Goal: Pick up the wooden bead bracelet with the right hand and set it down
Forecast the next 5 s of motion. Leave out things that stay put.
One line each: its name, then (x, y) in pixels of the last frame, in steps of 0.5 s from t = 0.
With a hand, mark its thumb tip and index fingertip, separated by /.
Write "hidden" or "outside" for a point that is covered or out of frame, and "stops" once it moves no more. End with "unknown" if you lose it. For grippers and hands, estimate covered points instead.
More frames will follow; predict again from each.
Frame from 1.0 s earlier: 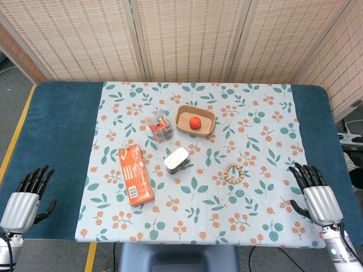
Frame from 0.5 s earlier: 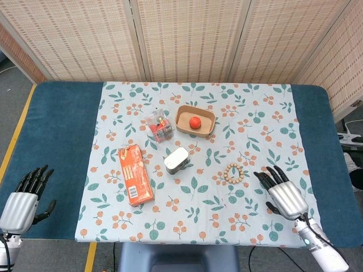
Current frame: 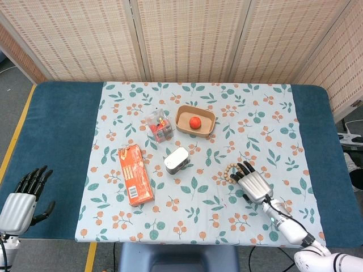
wooden bead bracelet: (234, 173) (234, 174) (234, 176) (234, 176) (227, 178) (221, 164) (216, 169) (216, 172) (218, 175) (219, 176) (221, 176)
right robot hand: (244, 195)/(231, 176) (241, 192)/(231, 175) (238, 188)/(231, 176) (235, 185)/(231, 177) (226, 183)/(226, 177) (221, 167)/(222, 162) (216, 171)/(213, 166) (217, 177)/(214, 168) (217, 180)/(217, 171) (218, 181)/(219, 173) (219, 181)/(220, 173)

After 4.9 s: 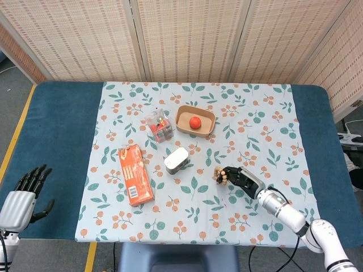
wooden bead bracelet: (221, 176) (221, 175) (221, 175) (222, 174) (222, 179) (222, 176) (221, 178) (224, 178) (231, 169) (233, 168) (231, 173)
right robot hand: (219, 181)/(220, 173) (220, 182)/(220, 173) (220, 182)/(221, 173) (221, 181)/(225, 173) (221, 183)/(223, 173) (221, 184)/(222, 173) (220, 186)/(221, 175) (227, 183)/(223, 177) (235, 174)/(229, 168) (236, 175)/(230, 165) (235, 189)/(227, 169)

